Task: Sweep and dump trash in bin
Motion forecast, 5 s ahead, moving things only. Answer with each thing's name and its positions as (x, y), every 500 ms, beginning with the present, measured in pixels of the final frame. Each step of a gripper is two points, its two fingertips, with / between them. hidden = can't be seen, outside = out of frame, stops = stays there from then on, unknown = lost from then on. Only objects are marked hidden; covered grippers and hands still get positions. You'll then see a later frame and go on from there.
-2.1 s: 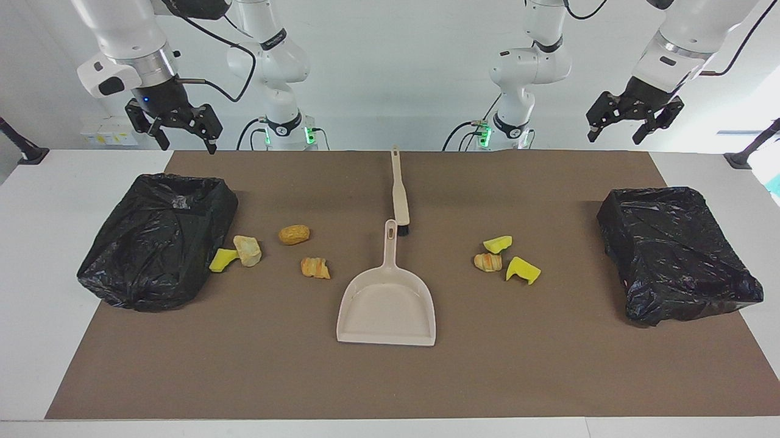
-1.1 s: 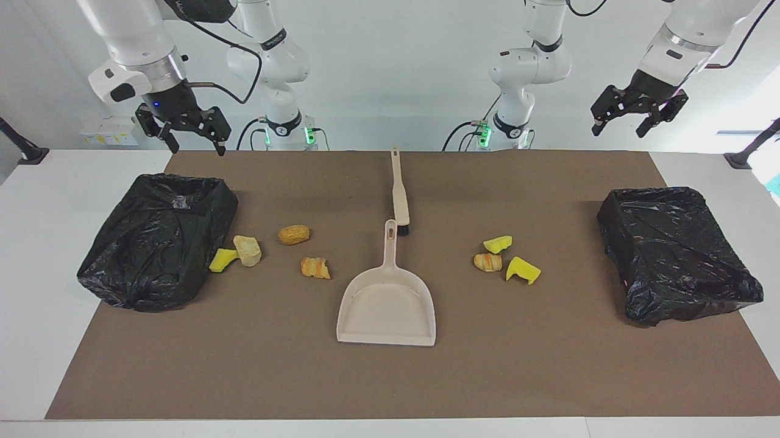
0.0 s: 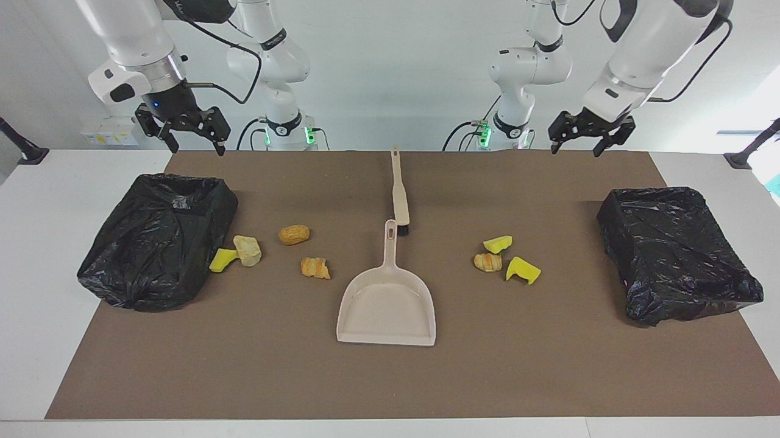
beige dustpan: (386, 299) (386, 299) (386, 299) (386, 299) (386, 299) (386, 299) (373, 297) (353, 292) (360, 281) (380, 259) (384, 255)
beige hand brush: (400, 196) (400, 196) (400, 196) (400, 196) (400, 196) (400, 196) (418, 192) (448, 184) (483, 191) (546, 214) (539, 229)
robot's left gripper: (499, 165)/(536, 164) (442, 169)/(475, 167) (393, 177)/(422, 176) (380, 170)/(408, 172) (382, 171)/(410, 172) (392, 173)/(402, 173) (413, 163)/(421, 163) (465, 147)/(474, 146) (516, 173)/(525, 172) (537, 187)/(545, 186) (508, 209)/(516, 207)
robot's right gripper: (187, 155)/(230, 157) (232, 191)/(274, 188) (286, 218)/(326, 218) (341, 240)/(378, 242) (376, 246)/(410, 251) (375, 244)/(404, 248) (375, 242)/(387, 244) (335, 232)/(348, 229) (331, 235)/(341, 228) (331, 229)/(337, 219) (334, 240)/(336, 230)

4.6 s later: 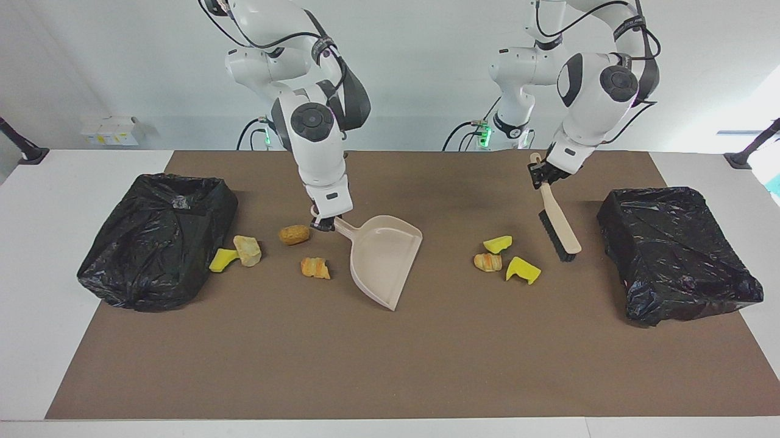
beige dustpan: (383, 255) (384, 255) (403, 251) (417, 251) (418, 252) (412, 252) (407, 252) (392, 247) (395, 247) (403, 249) (393, 245)
beige hand brush: (556, 218) (536, 231) (500, 237) (467, 236) (460, 235) (484, 244) (508, 253) (509, 290) (488, 275) (465, 252) (445, 234)
small yellow-green sponge piece: (497, 245) (497, 245) (479, 248) (458, 255) (450, 258) (427, 259) (405, 260) (391, 256) (392, 257) (401, 260) (385, 253)
notched yellow sponge piece: (523, 270) (519, 269) (496, 276) (483, 299) (484, 308) (484, 308) (484, 308) (482, 307) (471, 295) (452, 276) (428, 256)
striped croissant piece: (487, 262) (487, 262) (471, 265) (462, 275) (462, 279) (461, 278) (461, 277) (461, 277) (458, 274) (445, 262) (389, 235)
robot's left gripper: (535, 189)/(544, 187) (504, 209)/(512, 208) (474, 210)/(482, 208) (445, 211)/(453, 210) (437, 207)/(445, 207) (472, 202)/(481, 204) (518, 234)/(528, 237) (514, 257)/(523, 260) (493, 243)/(502, 247) (464, 219)/(472, 221) (443, 203)/(451, 205)
robot's right gripper: (331, 229)/(337, 219) (335, 240)/(337, 230) (352, 245)/(353, 235) (366, 244)/(367, 235) (366, 244)/(368, 234) (361, 242)/(362, 233) (350, 240)/(351, 230) (342, 239)/(343, 230) (344, 242)/(345, 232) (350, 249)/(351, 239) (341, 241)/(341, 231)

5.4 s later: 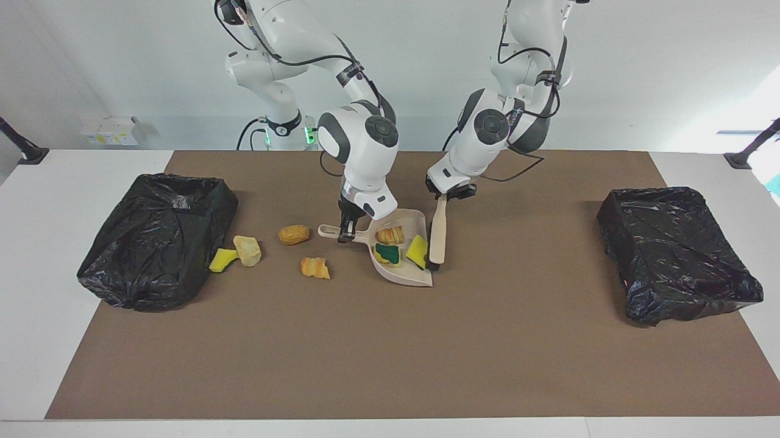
beige dustpan: (394, 245) (390, 250) (384, 252) (367, 253) (342, 250) (246, 243) (178, 223) (141, 211) (114, 212) (99, 195) (83, 173)
beige hand brush: (438, 229) (446, 211) (460, 199) (462, 189) (449, 186) (410, 195) (405, 197) stops
small yellow-green sponge piece: (386, 253) (383, 259) (376, 260) (360, 262) (334, 260) (237, 252) (167, 231) (129, 218) (110, 218) (113, 217) (133, 230)
notched yellow sponge piece: (417, 252) (421, 255) (410, 258) (394, 258) (369, 254) (272, 247) (203, 228) (164, 219) (145, 237) (144, 244) (145, 245)
striped croissant piece: (390, 235) (388, 240) (382, 241) (366, 241) (341, 237) (250, 229) (186, 210) (148, 198) (151, 213) (166, 222) (166, 224)
robot's left gripper: (436, 198)/(445, 200) (444, 181)/(453, 183) (458, 165)/(467, 167) (459, 153)/(468, 154) (425, 159)/(433, 159) (399, 171)/(407, 171) (394, 172)/(402, 172) (391, 174)/(400, 174) (393, 181)/(422, 178) (437, 205)/(467, 201) (502, 194)/(535, 193)
robot's right gripper: (343, 243)/(343, 233) (339, 246)/(340, 236) (328, 245)/(330, 235) (317, 250)/(319, 240) (259, 247)/(262, 236) (171, 235)/(177, 223) (85, 203)/(93, 192) (47, 181)/(57, 170) (52, 161)/(65, 153) (35, 138)/(49, 130) (22, 108)/(36, 101)

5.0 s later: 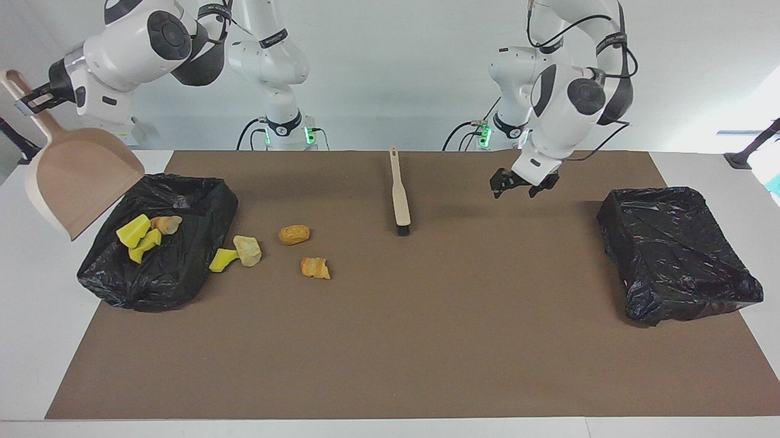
beige dustpan: (79, 172) (131, 188) (205, 202) (228, 227) (277, 249) (347, 270) (395, 299) (402, 310) stops
robot's left gripper: (498, 196)/(530, 195) (560, 164)/(598, 164) (582, 136)/(623, 135) (590, 138)/(631, 137) (598, 139)/(638, 137) (598, 138)/(638, 136) (596, 137)/(636, 135) (597, 137)/(636, 135) (596, 138)/(635, 136) (582, 150)/(622, 149) (532, 184)/(571, 185)
robot's right gripper: (21, 108)/(35, 101) (68, 132)/(81, 124) (141, 160)/(152, 151) (187, 169)/(201, 164) (262, 187)/(276, 185) (344, 211)/(357, 211) (391, 240)/(404, 241) (391, 251)/(419, 251) (390, 217)/(425, 216) (390, 180)/(421, 180) (383, 168)/(407, 169)

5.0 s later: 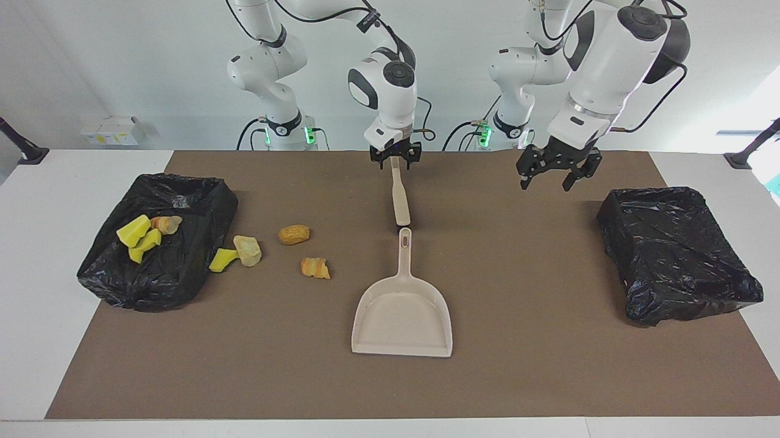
beige dustpan: (402, 310) (402, 310) (402, 310) (402, 310) (402, 310) (398, 317) (406, 313) (430, 288) (434, 267) (418, 253) (416, 253)
beige hand brush: (400, 196) (400, 196) (399, 194) (365, 200) (314, 214) (247, 228) (225, 232) (232, 240) (292, 240) (298, 240) (238, 251)
yellow-green sponge wedge: (223, 259) (223, 259) (223, 259) (223, 259) (223, 259) (223, 259) (225, 259) (231, 260) (253, 271) stops
pale bread chunk: (247, 249) (247, 249) (247, 249) (247, 249) (247, 249) (247, 249) (247, 249) (251, 249) (308, 248) (326, 253) (331, 251)
oval brown bread roll: (294, 234) (294, 234) (294, 234) (294, 234) (294, 234) (294, 234) (294, 234) (295, 233) (314, 224) (323, 223) (323, 223)
orange croissant piece: (314, 268) (314, 268) (314, 268) (314, 268) (314, 268) (314, 268) (314, 268) (315, 268) (329, 271) (344, 276) (344, 276)
robot's left gripper: (527, 186)/(566, 187) (468, 206)/(507, 211) (410, 236)/(445, 243) (383, 241)/(416, 249) (387, 247)/(415, 254) (404, 257)/(416, 260) (448, 246)/(459, 253) (488, 234)/(495, 244) (476, 224)/(481, 233) (468, 220)/(473, 230) (464, 222)/(470, 231)
robot's right gripper: (383, 168)/(407, 168) (387, 169)/(403, 169) (394, 168)/(402, 168) (371, 166)/(379, 167) (328, 179)/(336, 181) (257, 191)/(267, 195) (227, 198)/(236, 201) (255, 208)/(264, 210) (312, 205)/(321, 204) (293, 201)/(303, 202) (225, 215)/(235, 216)

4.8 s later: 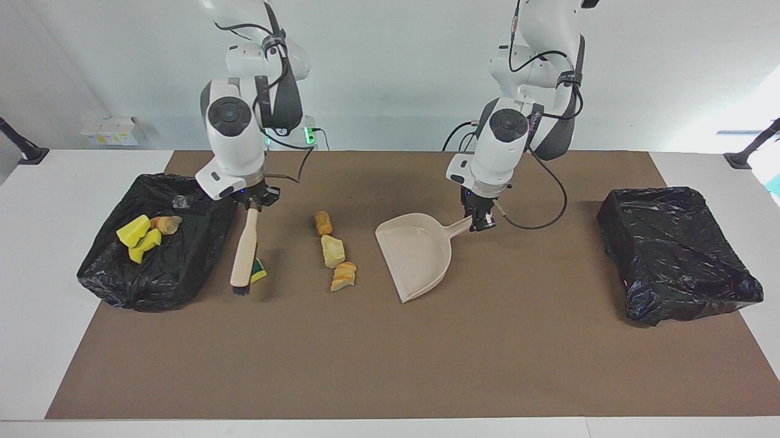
beige hand brush: (246, 247) (229, 257) (278, 258) (320, 255) (380, 245) (391, 235) (348, 215) (306, 199) (314, 208) (328, 220) (373, 225)
yellow-green sponge wedge: (253, 271) (255, 271) (291, 268) (333, 263) (397, 250) (413, 248) (412, 245) (410, 238) (409, 237) (409, 237) (418, 236)
pale bread chunk: (331, 251) (330, 252) (331, 251) (340, 247) (369, 237) (372, 234) (360, 243) (355, 246) (356, 247) (358, 248) (400, 256)
oval brown bread roll: (323, 223) (323, 223) (323, 223) (324, 224) (323, 223) (323, 223) (323, 223) (323, 223) (332, 228) (342, 235) (390, 235)
orange croissant piece: (344, 276) (344, 276) (344, 276) (349, 274) (411, 266) (425, 264) (423, 262) (419, 256) (418, 255) (418, 255) (424, 254)
robot's right gripper: (246, 209)/(256, 210) (234, 221)/(244, 221) (275, 223)/(284, 223) (328, 225)/(337, 223) (379, 214)/(388, 211) (375, 200)/(384, 197) (340, 175)/(349, 175) (314, 162)/(322, 164) (317, 168)/(324, 171) (332, 189)/(340, 189) (371, 196)/(379, 194)

